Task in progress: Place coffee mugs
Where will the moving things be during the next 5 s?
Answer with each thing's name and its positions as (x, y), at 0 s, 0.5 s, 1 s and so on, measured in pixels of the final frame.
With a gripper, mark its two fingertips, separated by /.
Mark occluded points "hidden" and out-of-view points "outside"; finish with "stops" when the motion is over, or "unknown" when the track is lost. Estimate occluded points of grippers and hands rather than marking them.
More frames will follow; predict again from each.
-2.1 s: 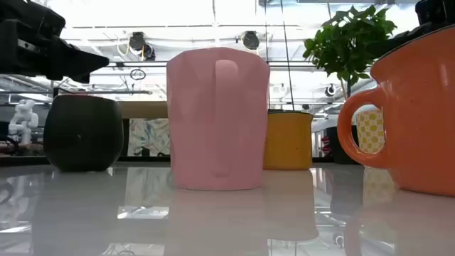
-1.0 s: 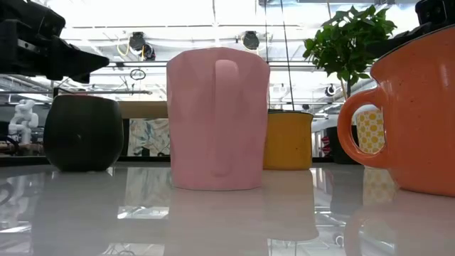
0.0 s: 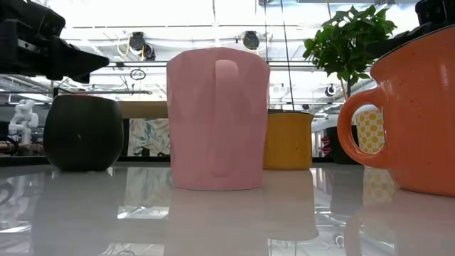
robot's right gripper: (369, 55)/(369, 55) (369, 55)/(369, 55) (369, 55)/(369, 55) (369, 55)/(369, 55) (369, 55)/(369, 55) (369, 55)/(369, 55) (369, 55)/(369, 55) (368, 44)/(368, 44) (359, 29)/(359, 29) outside outside

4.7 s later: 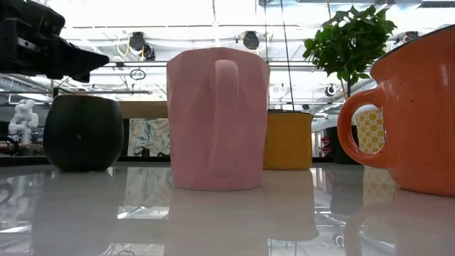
robot's left gripper: (108, 60)/(108, 60) (108, 59)/(108, 59) (108, 58)/(108, 58) (108, 59)/(108, 59) (111, 63)/(111, 63) (114, 42)/(114, 42) outside outside outside (161, 1)/outside (159, 6)/outside
robot's right gripper: outside outside outside outside outside outside (274, 16)/(274, 17) (288, 49)/(289, 60) (299, 78)/(298, 88) (301, 99)/(296, 104) (300, 123)/(293, 124)

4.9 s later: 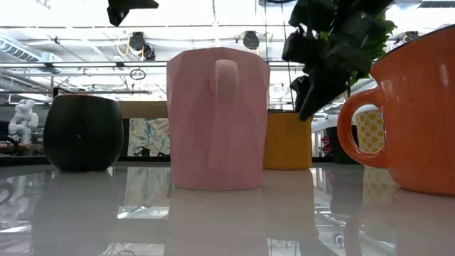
yellow mug: (282, 140) (284, 135) (283, 123) (269, 84) (255, 50) (242, 32) (229, 14) (219, 0) stops
robot's left gripper: (159, 6)/outside (158, 10)/outside (158, 12)/outside (160, 6)/outside outside outside outside outside outside outside outside
robot's right gripper: (300, 118)/(293, 120) (296, 128)/(293, 128) (288, 108)/(288, 108) (269, 62)/(269, 62) (254, 22)/(254, 22) outside outside outside outside outside outside

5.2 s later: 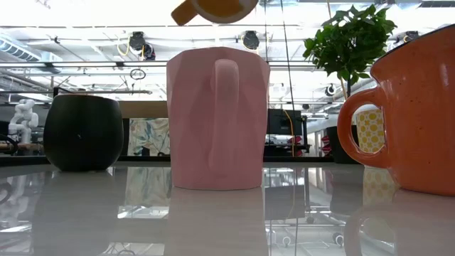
yellow mug: (222, 0) (220, 13) (219, 21) (218, 22) (197, 28) (178, 50) (153, 71) (148, 70) (129, 78) (109, 82) (110, 84)
robot's left gripper: outside outside outside outside outside (178, 25)/(178, 25) (152, 51)/(151, 51) (146, 53)/(145, 53) (139, 64)/(139, 65) (122, 69)/(123, 69) (125, 74)/(126, 74)
robot's right gripper: outside outside outside outside outside outside/(229, 6) outside/(230, 13) stops

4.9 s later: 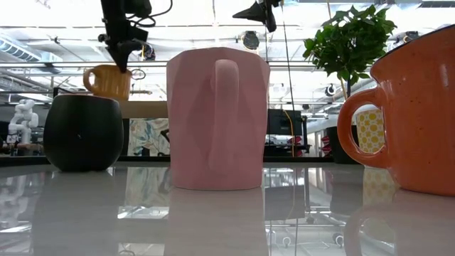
robot's left gripper: (124, 72)/(124, 72) (127, 77)/(128, 78) (126, 78)/(127, 78) (132, 77)/(132, 77) (131, 77)/(132, 77) (124, 83)/(125, 84) (124, 83)/(126, 85) (124, 83)/(127, 85) (117, 70)/(128, 76) (117, 54)/(133, 56) (133, 45)/(147, 42)
robot's right gripper: outside/(230, 14) outside/(231, 17) (226, 0)/(231, 17) (226, 1)/(232, 18) (226, 1)/(232, 18) (227, 1)/(232, 19) (227, 3)/(233, 20) (229, 8)/(235, 24) outside/(236, 17) (240, 0)/(243, 19) (240, 1)/(245, 20)

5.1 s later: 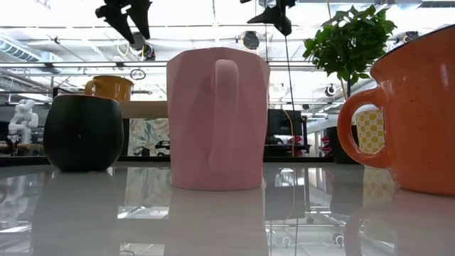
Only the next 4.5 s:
rounded black mug: (84, 133) (84, 133) (84, 133) (84, 133) (84, 133) (84, 133) (84, 133) (86, 132) (91, 98) (112, 47)
robot's left gripper: (134, 43)/(149, 39) (139, 37)/(150, 28) (131, 27)/(144, 10) (126, 23)/(144, 3) (102, 33)/(127, 15) (95, 64)/(118, 58) (87, 99)/(100, 100) (97, 111)/(102, 111) (99, 83)/(99, 83) (99, 11)/(98, 10)
robot's right gripper: (240, 1)/(245, 20) outside/(244, 14) outside/(252, 14) outside/(279, 13) outside/(317, 7) outside/(349, 0) outside outside outside outside

